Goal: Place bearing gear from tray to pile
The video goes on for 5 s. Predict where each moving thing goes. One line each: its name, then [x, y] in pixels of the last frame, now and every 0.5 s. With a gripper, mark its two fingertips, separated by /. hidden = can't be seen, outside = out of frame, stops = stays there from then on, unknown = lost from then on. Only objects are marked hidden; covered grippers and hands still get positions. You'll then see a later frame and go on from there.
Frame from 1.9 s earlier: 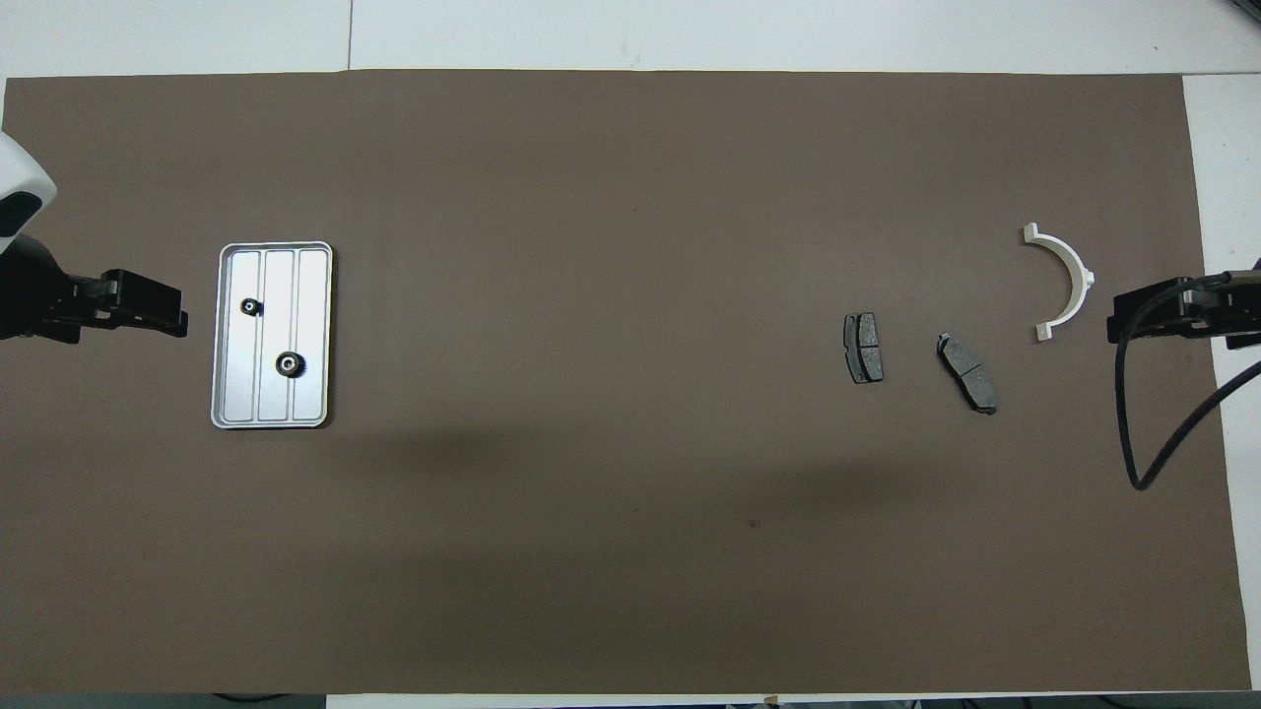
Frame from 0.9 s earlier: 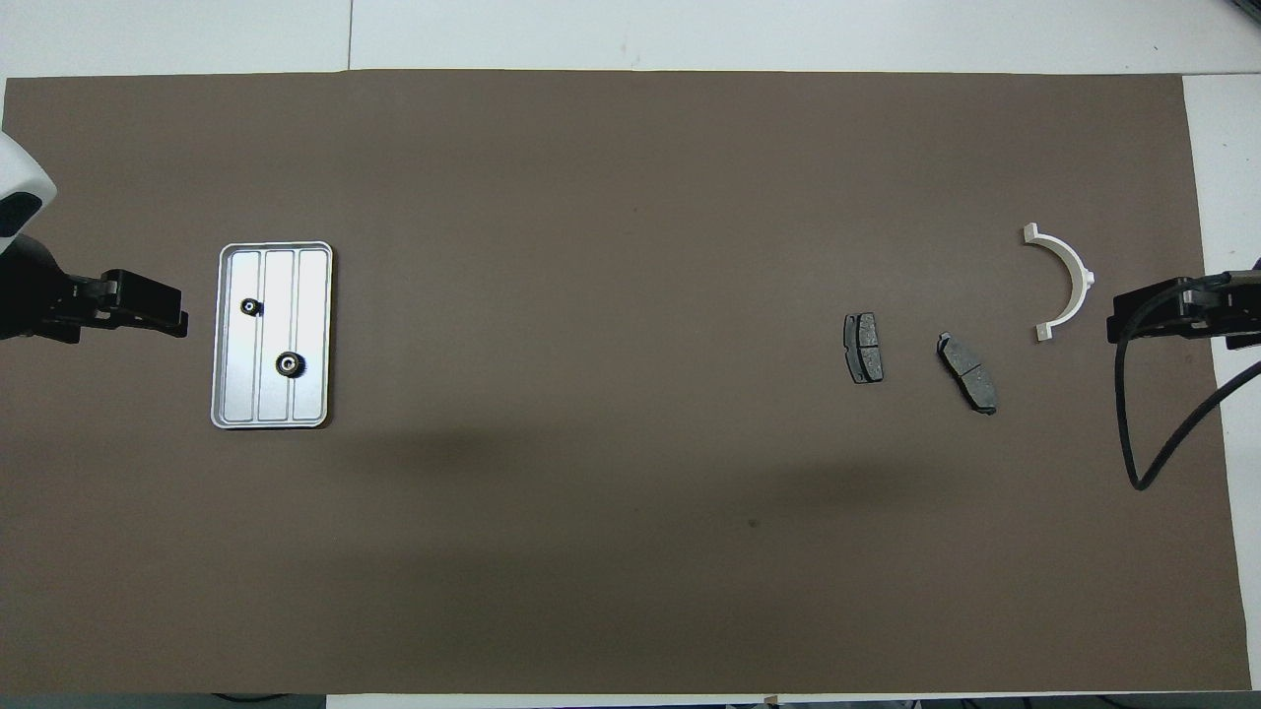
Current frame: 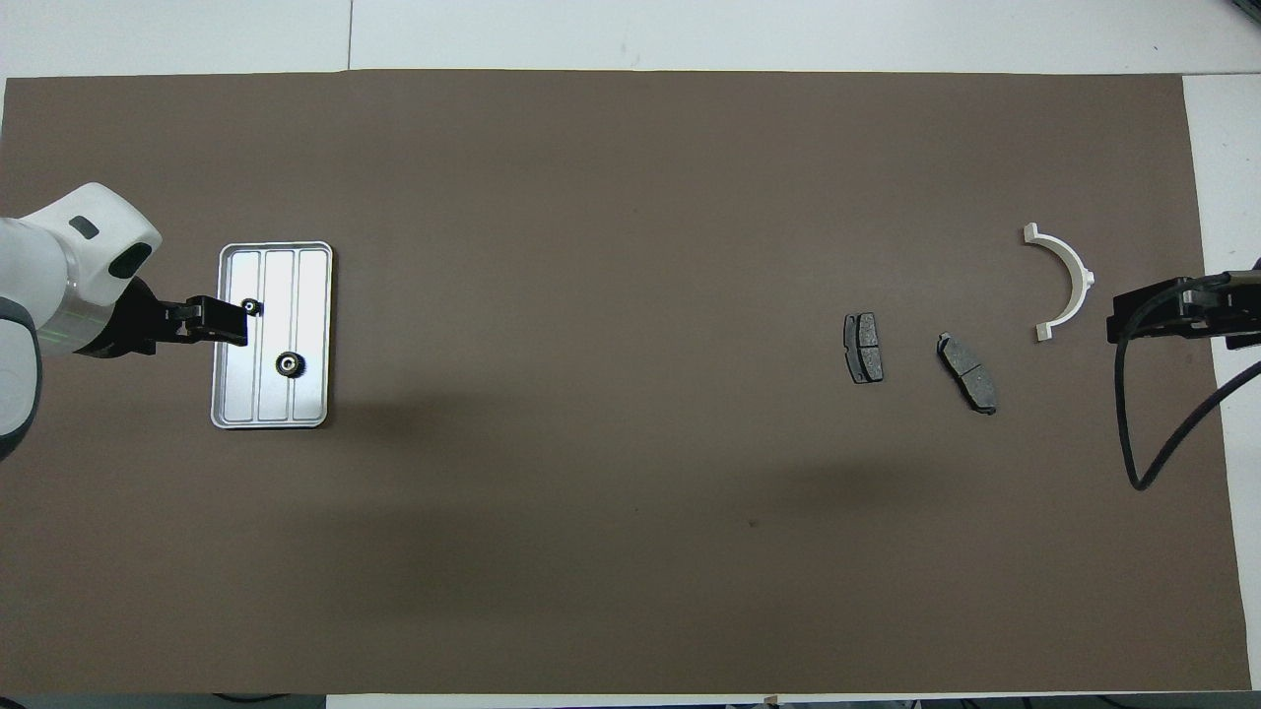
large black bearing gear: [290, 362] [290, 362] [290, 362] [290, 362] [290, 362] [290, 362] [290, 363] [291, 364] [288, 356] [357, 334] [514, 328]
robot's left gripper: [235, 333]/[149, 342] [259, 349]/[188, 361] [272, 350]/[211, 363] [293, 350]/[236, 363] [306, 349]/[257, 359] [312, 349]/[263, 359] [305, 351]/[269, 358] [300, 352]/[275, 356] [285, 332]/[259, 336] [406, 323]/[380, 333] [526, 311]/[502, 324]

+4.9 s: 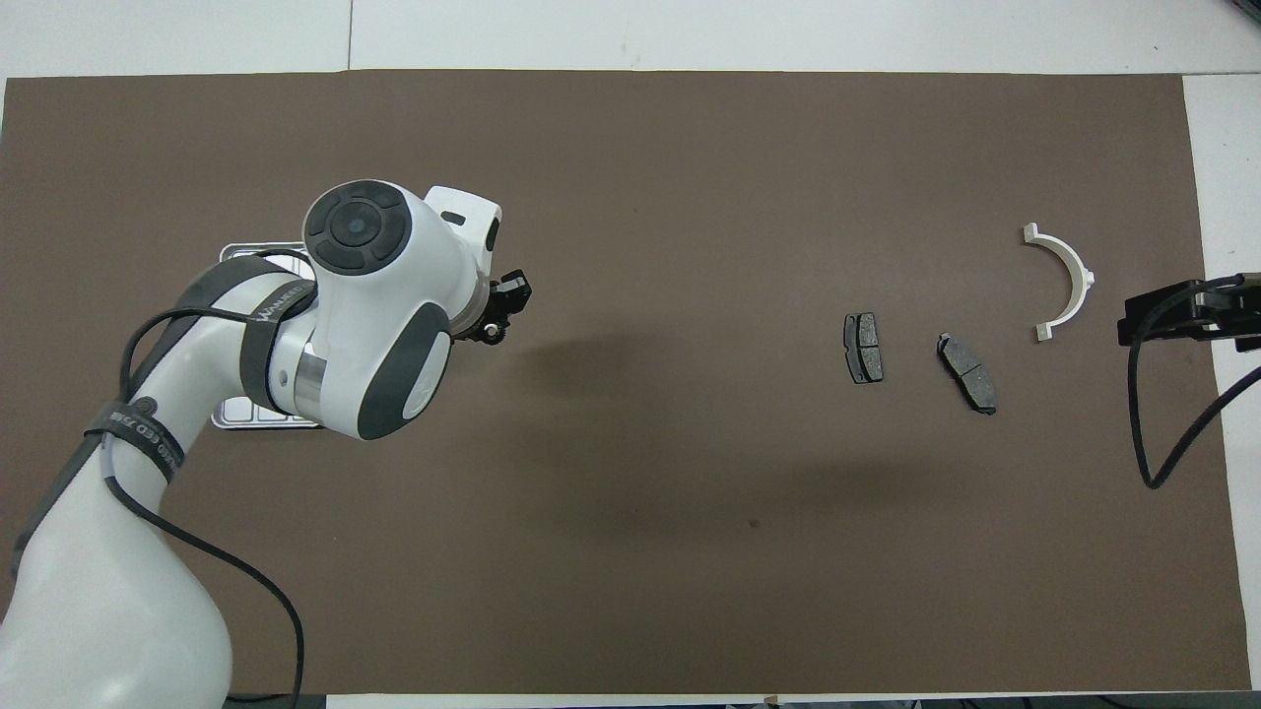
large black bearing gear: [491, 331] [587, 317] hidden hidden hidden [625, 345] [625, 345] [625, 345] [625, 345] [625, 345] hidden
robot's left gripper: [500, 316]/[475, 328] [596, 301]/[573, 315] [624, 319]/[602, 332] [627, 328]/[606, 342] [637, 326]/[607, 346] [602, 305]/[556, 338] [460, 276]/[403, 301] [298, 262]/[237, 275] [288, 259]/[228, 271] [250, 284]/[197, 295] [254, 289]/[210, 297]
robot's right gripper: [1238, 337]/[1127, 331] [1240, 333]/[1129, 328] [1244, 336]/[1134, 331] [1239, 335]/[1130, 331] [1239, 329]/[1130, 325] [1240, 330]/[1131, 326] [1198, 291]/[1095, 289] [1035, 219]/[943, 222] [843, 242]/[754, 238] [682, 318]/[595, 310] [660, 346]/[581, 347]

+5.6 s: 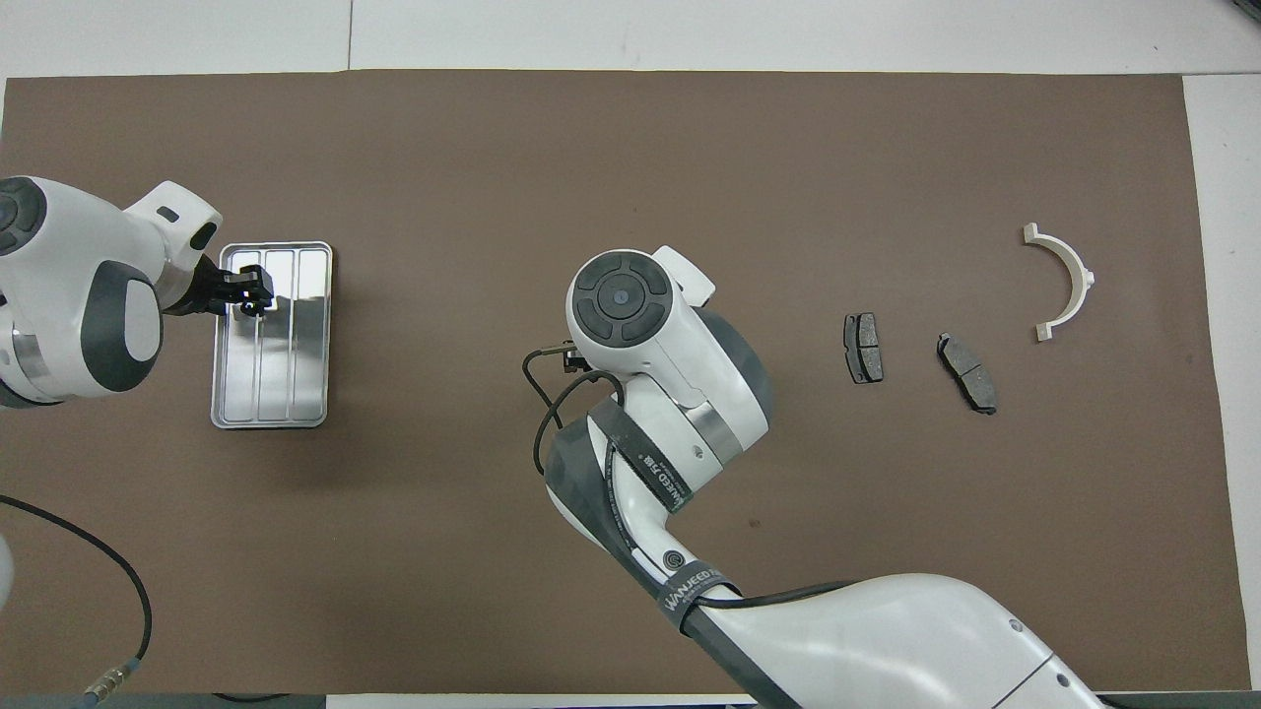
small black bearing gear: [250, 307] [250, 307] [250, 307] [250, 307] [250, 307] [250, 307] [273, 305] [360, 311] [403, 321] [445, 325] [487, 325]
robot's left gripper: [262, 296]/[219, 304] [261, 296]/[225, 303] [263, 296]/[227, 303] [264, 298]/[228, 305] [263, 299]/[231, 305] [259, 303]/[241, 306] [282, 300]/[264, 304] [378, 303]/[361, 310] [424, 312]/[407, 321] [458, 316]/[442, 326] [507, 313]/[492, 323]
robot's right gripper: [669, 357]/[596, 362] [689, 342]/[619, 347] [677, 336]/[607, 340] [665, 333]/[596, 337] [655, 338]/[586, 342] [650, 340]/[582, 344] [644, 341]/[589, 344] [648, 342]/[594, 345] [637, 342]/[608, 343] [637, 337]/[612, 338] [725, 257]/[698, 257]

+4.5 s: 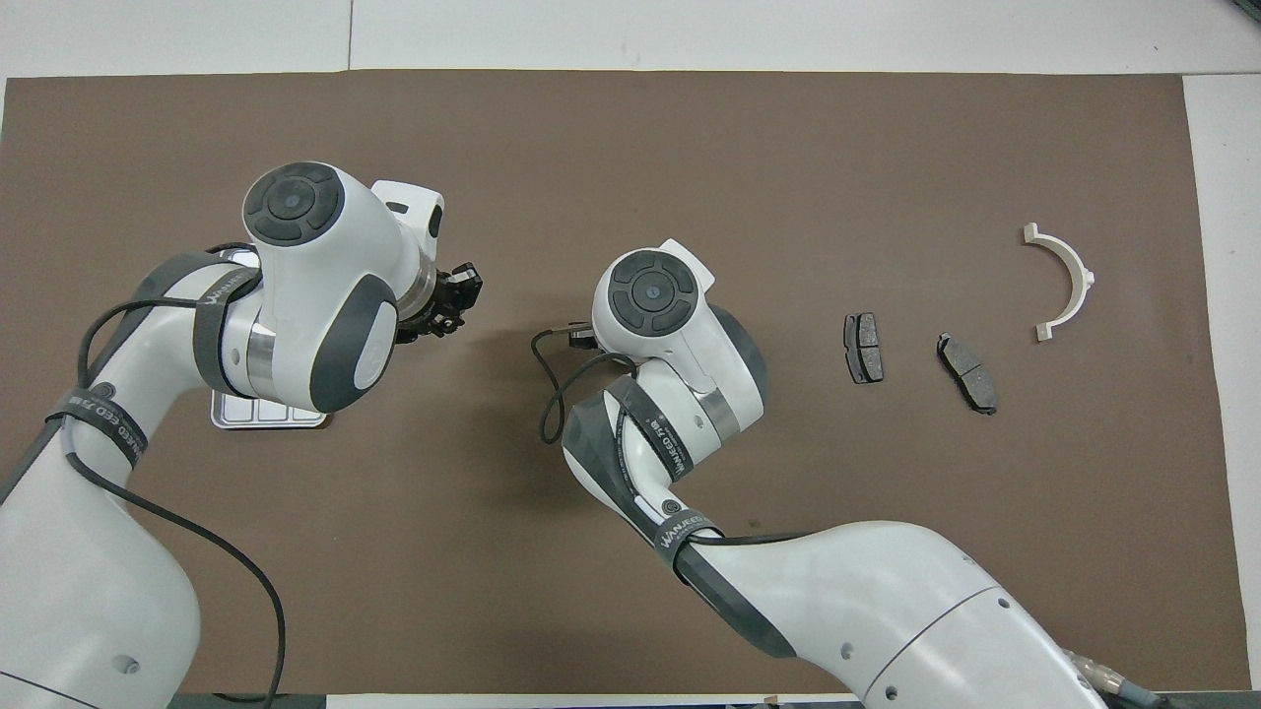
small black bearing gear: [443, 325] [486, 325] [561, 325] hidden hidden hidden hidden [630, 354] stops
robot's left gripper: [457, 316]/[441, 325] [505, 313]/[489, 323] [612, 317]/[597, 327] [639, 340]/[624, 349] [638, 341]/[620, 352] [638, 340]/[619, 352] [639, 319]/[585, 355] [599, 277]/[540, 322] [480, 269]/[409, 317] [323, 293]/[235, 338] [228, 323]/[134, 365]
robot's right gripper: [636, 338]/[611, 339] [719, 259]/[692, 260] [944, 199]/[918, 206] [990, 216]/[964, 224] [976, 248]/[952, 255] [978, 261]/[954, 269] [979, 263]/[951, 272] [989, 247]/[927, 262] [828, 275]/[758, 276] [707, 342]/[640, 337] [678, 321]/[618, 315]

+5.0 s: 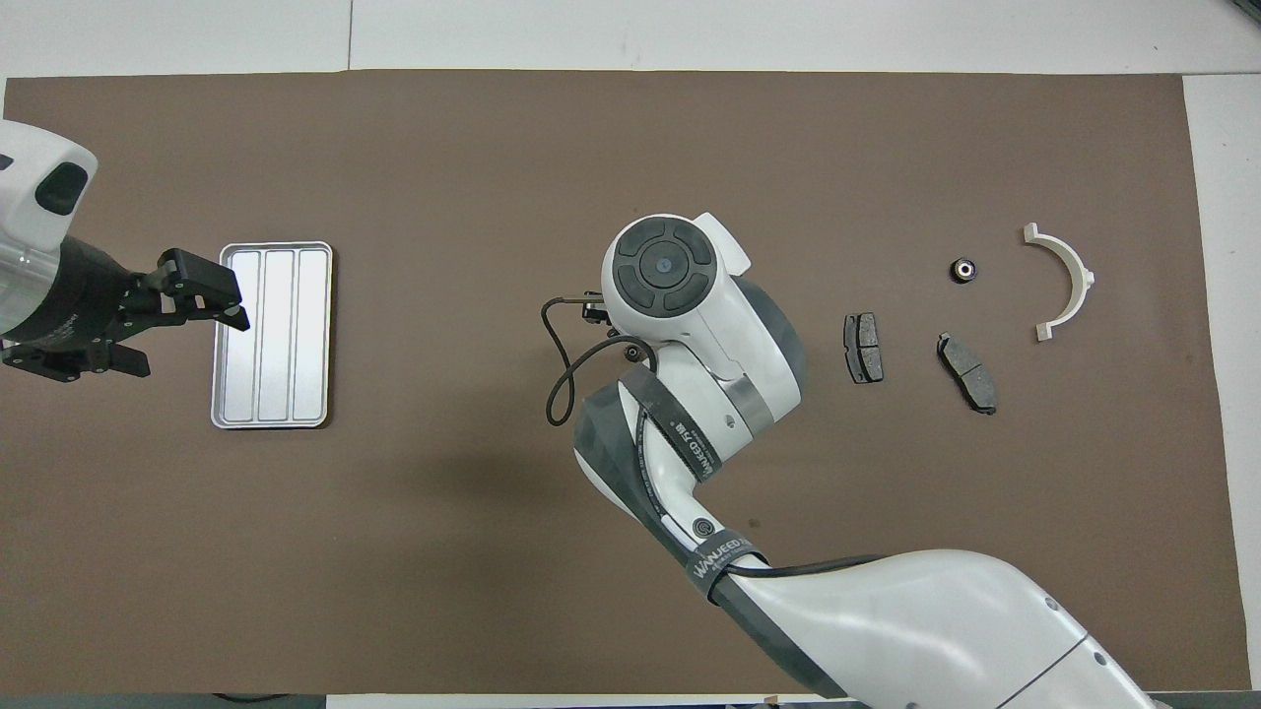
robot's left gripper: [236, 319]/[142, 362] [208, 334]/[113, 374] [196, 336]/[101, 371] [213, 338]/[117, 370] [221, 339]/[122, 366] [215, 334]/[111, 358] stops
robot's right gripper: [681, 323]/[620, 317] [662, 324]/[597, 319] [664, 340]/[602, 338] [661, 342]/[605, 340] [659, 342]/[603, 340] [654, 347]/[611, 346] [642, 348]/[623, 348] [685, 312]/[668, 313] [860, 234]/[842, 238] [908, 243]/[892, 248] [918, 250]/[903, 256]

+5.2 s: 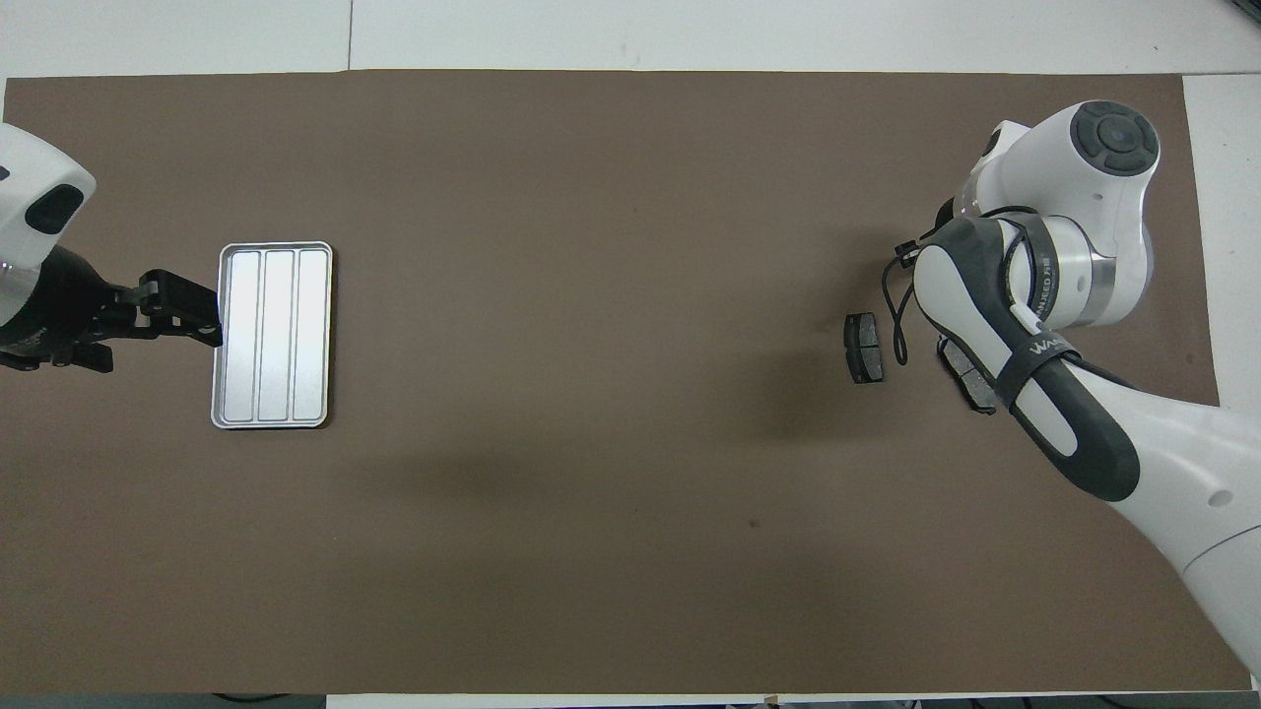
robot's right gripper: [924, 254]/[909, 260] [916, 268]/[901, 275] [921, 268]/[878, 284] [936, 241]/[872, 258] [1053, 253]/[962, 272] [1155, 295]/[1051, 311] [1188, 300]/[1080, 314] [1183, 303]/[1076, 317] [1182, 306]/[1076, 317] [1191, 307]/[1084, 316] [1193, 307]/[1085, 316]

